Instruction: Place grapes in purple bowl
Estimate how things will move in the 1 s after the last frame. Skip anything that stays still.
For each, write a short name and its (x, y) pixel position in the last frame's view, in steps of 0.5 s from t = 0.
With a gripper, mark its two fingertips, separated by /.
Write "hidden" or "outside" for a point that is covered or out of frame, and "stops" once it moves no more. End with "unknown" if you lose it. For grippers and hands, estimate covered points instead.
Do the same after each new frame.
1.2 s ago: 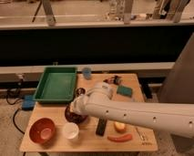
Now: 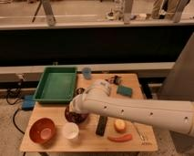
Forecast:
robot's right gripper: (77, 112)/(65, 113) (82, 111)/(59, 113) (82, 111)/(59, 112)

